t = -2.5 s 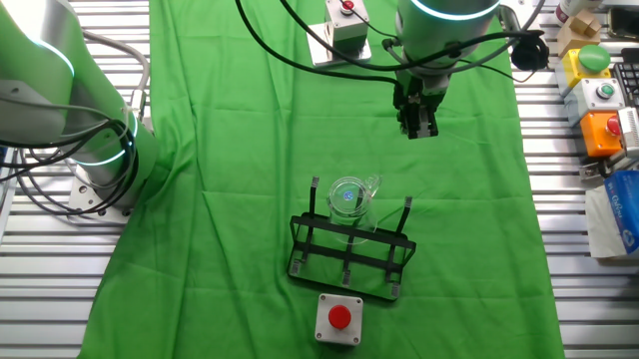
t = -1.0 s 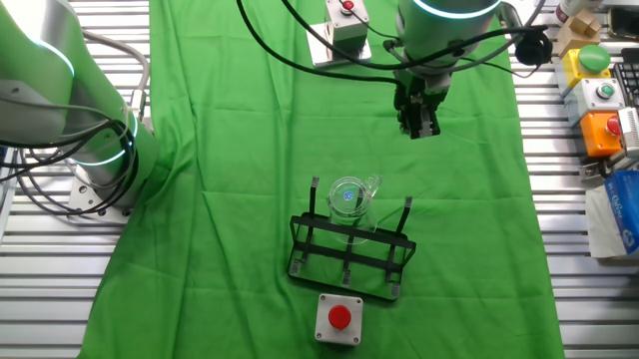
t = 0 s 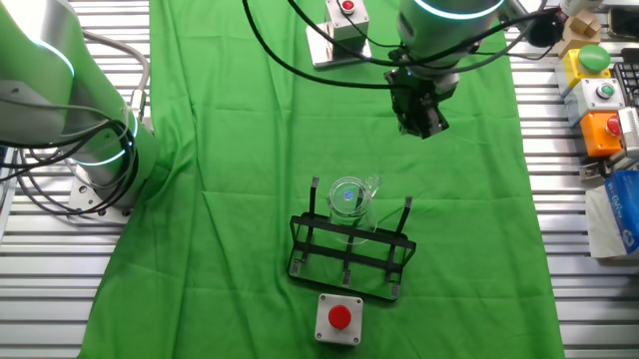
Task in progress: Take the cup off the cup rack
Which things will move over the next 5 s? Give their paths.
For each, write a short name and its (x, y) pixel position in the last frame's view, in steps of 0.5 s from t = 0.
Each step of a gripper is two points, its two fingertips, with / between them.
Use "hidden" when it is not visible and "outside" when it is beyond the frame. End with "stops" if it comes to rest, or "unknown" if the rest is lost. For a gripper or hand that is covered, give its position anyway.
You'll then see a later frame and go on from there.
gripper: (406, 130)/(406, 130) (407, 130)/(407, 130) (407, 130)/(407, 130) (406, 130)/(406, 130) (406, 130)/(406, 130) (404, 130)/(404, 130) (368, 125)/(368, 125) (340, 123)/(344, 130) stops

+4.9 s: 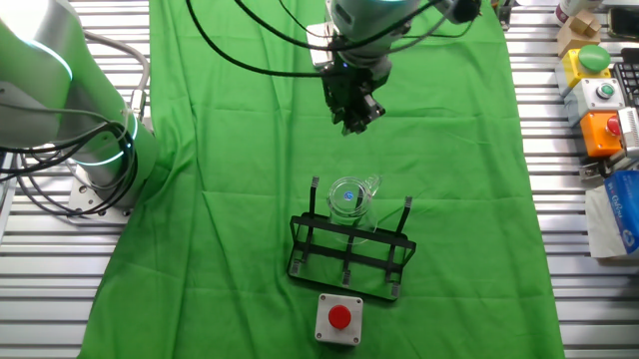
gripper: (339, 122)/(346, 130) (341, 122)/(348, 130) (340, 126)/(348, 134) (340, 156)/(366, 170) (337, 185)/(391, 203) (336, 191)/(395, 210) (332, 188)/(389, 211) (322, 189)/(378, 212) (324, 192)/(378, 216) (331, 192)/(375, 214) (338, 190)/(376, 212)

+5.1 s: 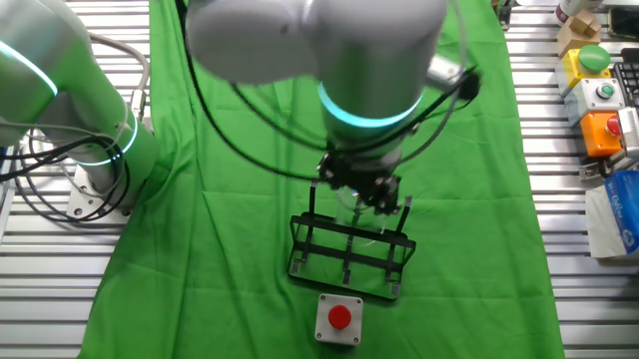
clear glass cup with handle: (360, 205) (372, 192) (385, 170) (400, 151) (411, 134) (415, 128) (417, 138) (419, 157) (419, 168) (416, 167) (414, 163)
gripper: (339, 188)/(377, 210) (352, 167)/(392, 193) (368, 137)/(410, 167) (391, 110)/(431, 142) (404, 98)/(435, 134) (407, 93)/(434, 128) (405, 105)/(435, 134) (406, 126)/(436, 149) (407, 136)/(435, 159) (408, 135)/(433, 160) (408, 129)/(429, 156)

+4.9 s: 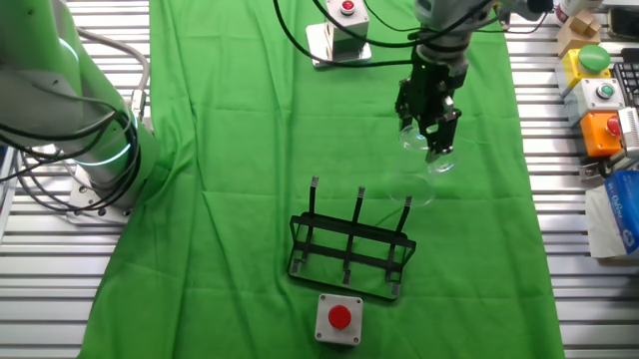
clear glass cup with handle: (414, 165) (414, 155) (427, 145) (422, 143) (417, 144) stops
gripper: (407, 132)/(430, 158) (406, 126)/(426, 152) (405, 122)/(431, 154) (406, 123)/(438, 164) (410, 147)/(439, 185) (414, 154)/(439, 194) (415, 149)/(442, 189) (404, 148)/(436, 186) (393, 151)/(425, 189) (395, 149)/(423, 191) (396, 155)/(417, 185)

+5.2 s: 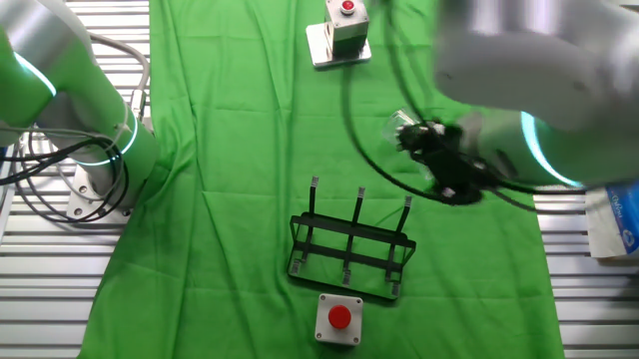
clear glass cup with handle: (417, 144) (417, 144) (417, 144) (417, 144) (417, 144) (417, 144) (417, 144) (417, 144) (417, 144) (415, 155) (405, 171)
gripper: (406, 153)/(428, 185) (434, 152)/(461, 192) (460, 144)/(480, 186) (458, 126)/(474, 168) (460, 124)/(476, 164) (457, 124)/(466, 157) (454, 127)/(459, 157) (454, 129)/(457, 159) (449, 138)/(448, 153) (437, 145)/(436, 163) (432, 154)/(433, 161)

